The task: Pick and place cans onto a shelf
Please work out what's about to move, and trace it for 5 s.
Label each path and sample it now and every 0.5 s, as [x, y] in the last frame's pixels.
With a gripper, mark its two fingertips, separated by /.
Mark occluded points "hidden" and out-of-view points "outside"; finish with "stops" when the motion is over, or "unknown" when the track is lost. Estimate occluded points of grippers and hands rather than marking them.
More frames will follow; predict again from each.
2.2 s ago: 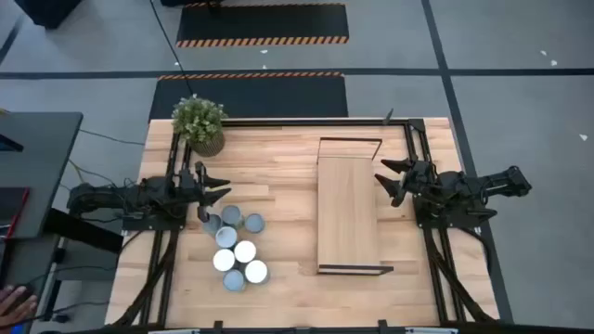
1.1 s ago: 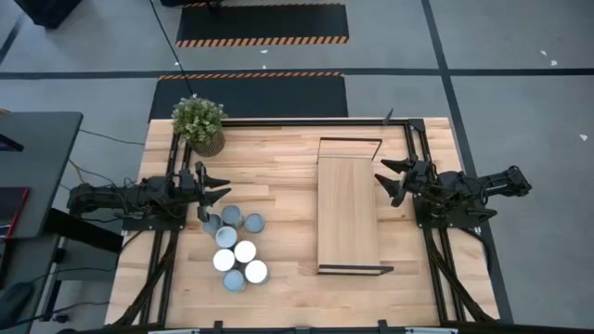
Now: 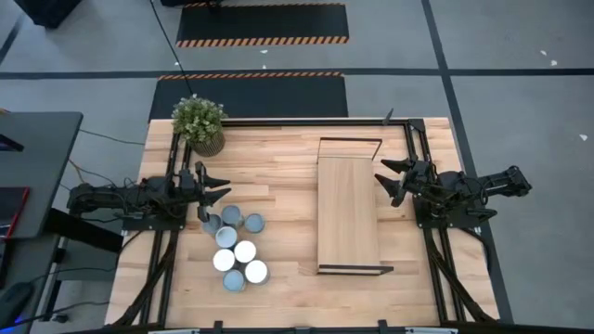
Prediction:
silver can with grey lid: [233, 217] [233, 217] [233, 217] [233, 217] [233, 217] [233, 217] [233, 217] [234, 217] [240, 214] [243, 209] [245, 206]
robot's left gripper: [231, 182]/[231, 189] [225, 184]/[224, 191] [222, 188]/[220, 195] [240, 185]/[240, 200] [211, 199]/[213, 210] [190, 212]/[193, 221] [191, 218]/[196, 236] [204, 217]/[208, 237] [211, 212]/[214, 232] [216, 208]/[218, 225] [218, 206]/[223, 224]

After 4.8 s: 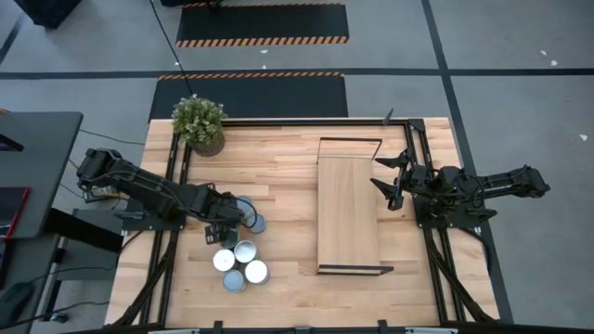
tall can with orange label: hidden hidden [227, 212] hidden hidden hidden hidden hidden hidden [339, 173] [346, 175]
robot's left gripper: [215, 206]/[219, 224] [227, 203]/[234, 222] [225, 199]/[234, 214] [225, 171]/[234, 188] [275, 155]/[281, 173] [318, 156]/[324, 173] [327, 161]/[331, 179] [329, 162]/[333, 180] [330, 164]/[334, 182] [331, 164]/[333, 187] [323, 165]/[325, 188]
robot's right gripper: [370, 178]/[375, 159] [370, 179]/[374, 160] [370, 179]/[374, 160] [370, 178]/[374, 160] [369, 178]/[374, 159] [367, 177]/[374, 160] [351, 183]/[359, 161] [336, 188]/[341, 165] [328, 184]/[332, 163] [332, 184]/[335, 166] [344, 185]/[349, 167]

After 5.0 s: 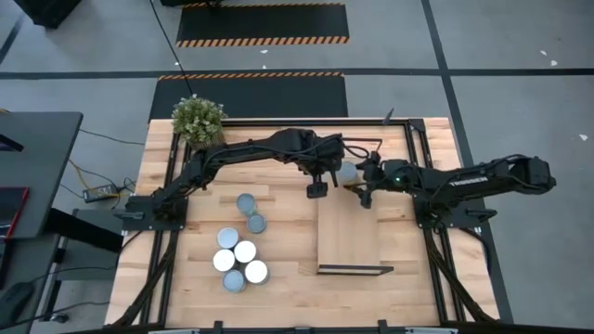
tall can with orange label: [346, 175] [357, 166] stops
robot's left gripper: [323, 165]/[325, 188] [316, 168]/[316, 192] [311, 164]/[314, 189] [306, 168]/[308, 194] [302, 179]/[302, 203] [281, 172]/[288, 197] [260, 181]/[266, 204] [232, 181]/[242, 202] [227, 196]/[236, 215] [240, 199]/[249, 217] [245, 201]/[252, 214]
robot's right gripper: [344, 185]/[349, 167] [354, 175]/[363, 160] [354, 177]/[364, 160] [354, 177]/[366, 160] [354, 180]/[365, 162] [355, 175]/[367, 156] [360, 168]/[373, 147] [360, 176]/[371, 153] [356, 187]/[365, 163] stops

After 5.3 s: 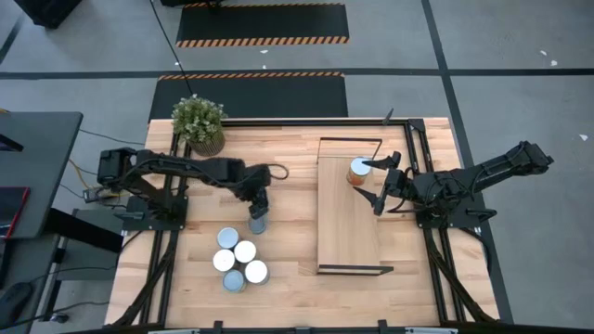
robot's left gripper: [258, 193]/[265, 206] [301, 168]/[306, 183] [322, 162]/[326, 177] [330, 165]/[332, 183] [330, 162]/[332, 182] [322, 158]/[324, 178] [292, 191]/[292, 210] [273, 210]/[273, 227] [227, 217]/[232, 231] [202, 228]/[209, 244] [217, 230]/[224, 251]
robot's right gripper: [353, 186]/[362, 162] [358, 178]/[370, 156] [362, 176]/[374, 154] [362, 176]/[374, 154] [362, 176]/[374, 154] [362, 176]/[373, 154] [361, 179]/[372, 157] [360, 180]/[371, 158] [356, 184]/[366, 163] [344, 198]/[352, 175] [343, 198]/[352, 175]

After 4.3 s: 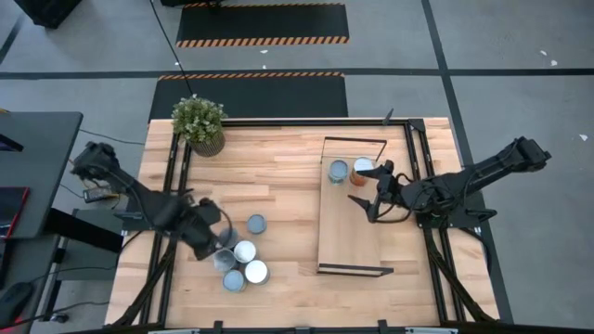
can with yellow label: [228, 239] hidden hidden hidden hidden hidden hidden [340, 208] [339, 205] [338, 201] [338, 201]
robot's left gripper: [203, 223]/[210, 237] [210, 230]/[217, 251] [223, 230]/[229, 251] [230, 229]/[235, 247] [238, 201]/[244, 220] [285, 193]/[288, 212] [322, 189]/[325, 208] [335, 197]/[335, 216] [336, 197]/[336, 216] [334, 192]/[334, 211] [334, 190]/[335, 209]

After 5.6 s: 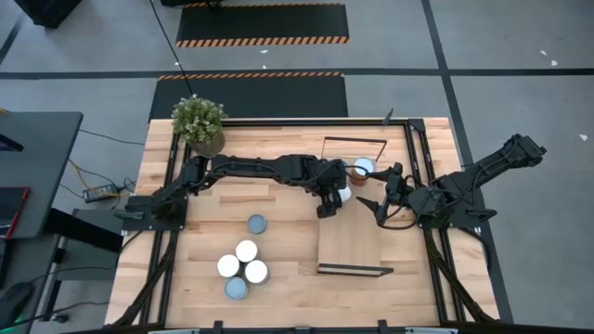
can with yellow label: [341, 197] [343, 196] [346, 195] [355, 192] [360, 191] [366, 191] stops
robot's left gripper: [333, 185]/[337, 208] [328, 184]/[327, 207] [326, 176]/[330, 199] [338, 167]/[343, 191] [345, 163]/[351, 186] [334, 171]/[337, 196] [282, 188]/[287, 213] [254, 192]/[264, 217] [207, 230]/[220, 254] [199, 263]/[212, 285] [220, 254]/[232, 275]

